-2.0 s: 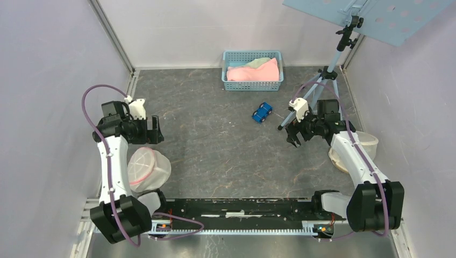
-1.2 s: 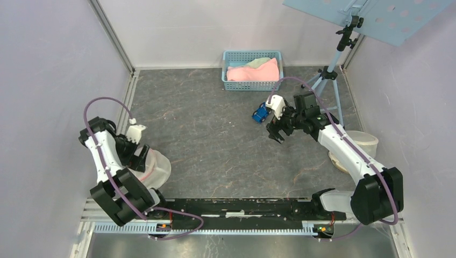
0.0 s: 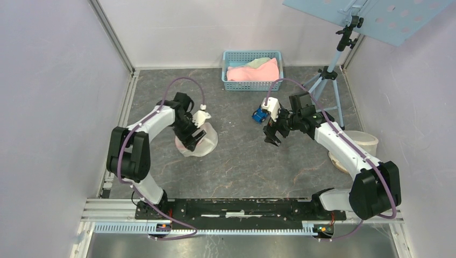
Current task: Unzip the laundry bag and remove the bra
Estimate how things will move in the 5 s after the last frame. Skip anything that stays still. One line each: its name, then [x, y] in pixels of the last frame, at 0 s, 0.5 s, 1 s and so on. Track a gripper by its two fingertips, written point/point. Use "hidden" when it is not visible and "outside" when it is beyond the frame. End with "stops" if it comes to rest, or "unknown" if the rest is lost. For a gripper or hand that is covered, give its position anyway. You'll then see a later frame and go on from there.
white mesh laundry bag with pink zipper: [197, 139] [202, 136] [202, 136] [201, 132] [201, 131] [202, 131] [202, 131] [202, 130] [202, 130] [203, 130] [207, 132]
robot's left gripper: [185, 139]/[193, 150] [179, 129]/[190, 138] [180, 143]/[191, 148] [178, 134]/[187, 135] [185, 123]/[195, 131] [197, 125]/[206, 135] [196, 121]/[204, 131] [197, 117]/[205, 127] [196, 119]/[206, 131] [196, 119]/[201, 124] [200, 121]/[200, 121]
robot's right gripper: [265, 140]/[272, 123] [252, 139]/[258, 123] [221, 142]/[224, 125] [215, 158]/[216, 145] [218, 159]/[219, 147] [232, 137]/[237, 126] [234, 135]/[239, 124] [235, 137]/[240, 125] [234, 136]/[239, 124] [234, 135]/[239, 122] [239, 135]/[243, 120]

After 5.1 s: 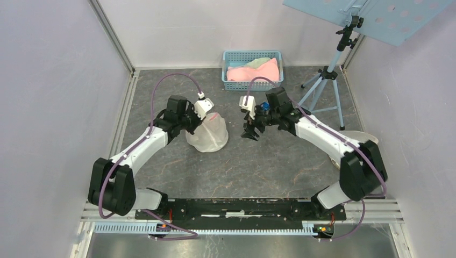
white mesh laundry bag with pink zipper: [207, 133] [215, 144] [218, 153] [219, 152] [219, 150] [220, 157] stops
robot's left gripper: [201, 123]/[201, 123] [209, 132]/[209, 132] [212, 139]/[212, 139] [212, 137]/[213, 138] [204, 124]/[210, 133] [207, 133]/[212, 142] [209, 137]/[213, 145] [210, 138]/[214, 143] [213, 137]/[216, 140] [215, 136]/[218, 139] [217, 137]/[219, 140]
robot's right gripper: [241, 135]/[244, 119] [233, 138]/[233, 127] [224, 143]/[223, 132] [222, 135]/[222, 135] [221, 132]/[221, 132] [222, 140]/[222, 140] stops

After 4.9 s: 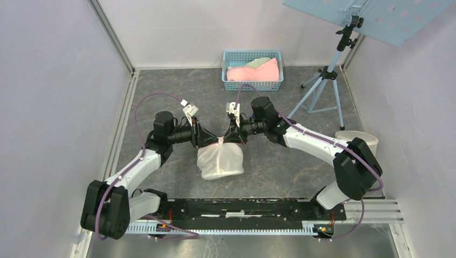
robot's left gripper: [217, 137]/[219, 140] [215, 138]/[217, 142] [213, 146]/[214, 149] [214, 148]/[214, 148] [214, 146]/[214, 146] [213, 139]/[215, 142] stops

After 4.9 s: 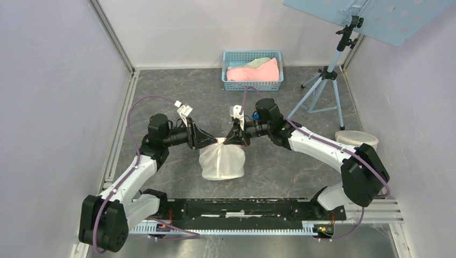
robot's left gripper: [213, 137]/[216, 140] [216, 136]/[219, 139] [220, 136]/[222, 138] stops
robot's right gripper: [223, 142]/[223, 142] [223, 142]/[223, 142] [223, 143]/[223, 143] [224, 144]/[224, 144] [227, 142]/[227, 129] [231, 134]/[233, 127] [231, 139]/[233, 138] [230, 138]/[232, 137] [229, 140]/[230, 139] stops

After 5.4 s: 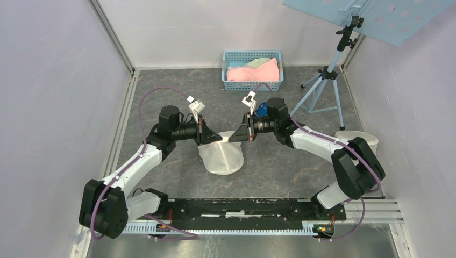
white mesh laundry bag with pink zipper: [221, 153] [219, 150] [216, 147] [216, 151] [216, 158] [215, 159] [213, 152] [212, 152] [212, 151] [212, 150] [212, 146]
robot's left gripper: [221, 137]/[221, 137] [219, 136]/[219, 136] [217, 129]/[217, 129] [203, 138]/[206, 151] [207, 148]/[209, 161] [210, 152]/[210, 152] [208, 142]/[208, 143] [206, 139]/[209, 152] [211, 145]/[212, 149] [209, 145]/[209, 145] [207, 135]/[209, 144]
robot's right gripper: [230, 139]/[230, 139] [234, 137]/[234, 137] [232, 134]/[232, 134] [226, 154]/[226, 154] [222, 154]/[222, 154] [225, 153]/[225, 153] [230, 149]/[230, 149] [225, 149]/[225, 149] [224, 150]/[224, 150] [230, 147]/[230, 147] [226, 148]/[226, 148]

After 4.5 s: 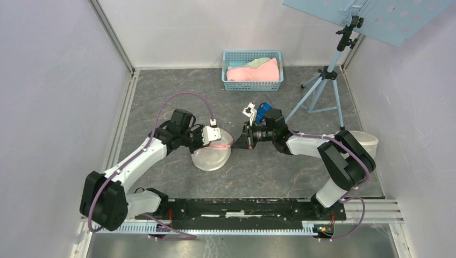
robot's left gripper: [209, 145]/[209, 145] [207, 135]/[209, 146] [213, 146]/[213, 156] [210, 150]/[210, 150] [206, 142]/[206, 142] [212, 136]/[213, 147] [216, 146]/[216, 152] [212, 146]/[212, 146] [212, 137]/[213, 144] [218, 140]/[219, 149] [214, 145]/[214, 145]

